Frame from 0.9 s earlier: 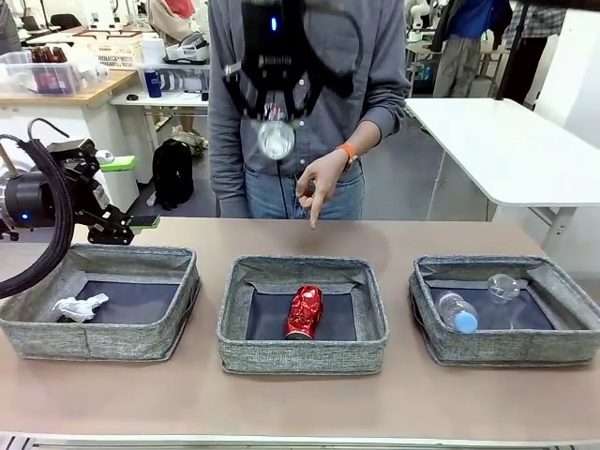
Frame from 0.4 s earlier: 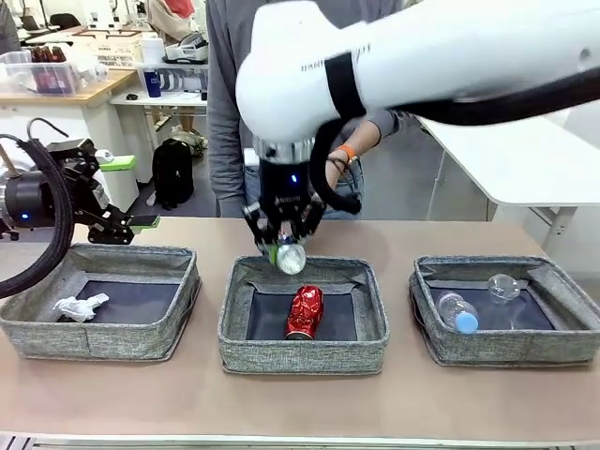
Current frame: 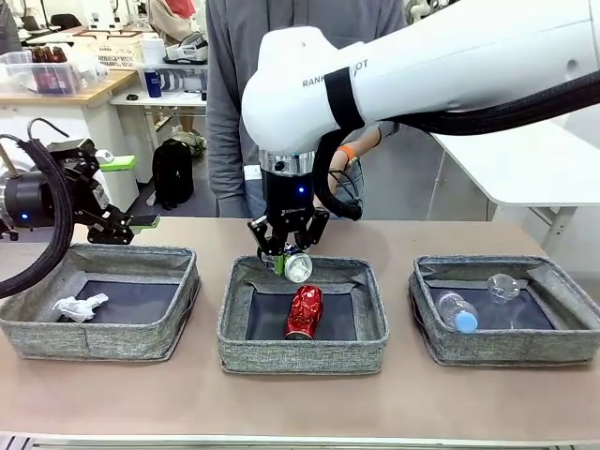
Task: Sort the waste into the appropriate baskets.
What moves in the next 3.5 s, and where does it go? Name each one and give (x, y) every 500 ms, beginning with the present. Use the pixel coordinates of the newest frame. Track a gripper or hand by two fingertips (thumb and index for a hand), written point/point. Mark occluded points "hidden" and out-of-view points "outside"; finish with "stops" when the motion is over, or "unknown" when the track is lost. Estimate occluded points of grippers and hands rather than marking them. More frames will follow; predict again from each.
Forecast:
dark Pepsi can: (292, 263) (285, 297) (259, 310) (263, 309) (267, 308) stops
crushed red soda can: (304, 313) (305, 315) (329, 317) stops
human hand with orange wristwatch: (300, 195)/(313, 227) (300, 197)/(313, 229) (302, 197)/(314, 227) outside outside (331, 235)/(337, 254) stops
robot's right gripper: (297, 266)/(280, 270) (307, 257)/(270, 265) (312, 254)/(265, 262) (306, 243)/(257, 235) (354, 209)/(326, 159) (366, 215)/(359, 155) stops

